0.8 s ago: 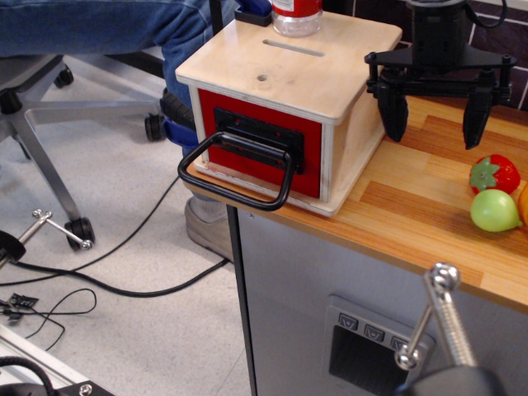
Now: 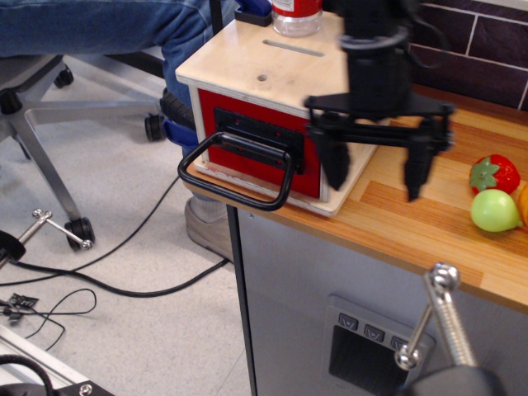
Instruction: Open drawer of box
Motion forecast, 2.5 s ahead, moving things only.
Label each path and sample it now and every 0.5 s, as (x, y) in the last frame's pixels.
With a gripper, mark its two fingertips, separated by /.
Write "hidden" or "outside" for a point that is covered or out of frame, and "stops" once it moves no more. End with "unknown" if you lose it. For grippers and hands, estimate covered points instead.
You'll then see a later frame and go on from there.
red drawer with black handle: (276, 125) (276, 125) (276, 125) (276, 125) (276, 125) (255, 153)
black robot gripper: (337, 190)/(412, 201) (255, 162)/(315, 179) (208, 163)/(258, 184) (210, 169)/(262, 189) (213, 174)/(271, 191) (183, 231)/(236, 247)

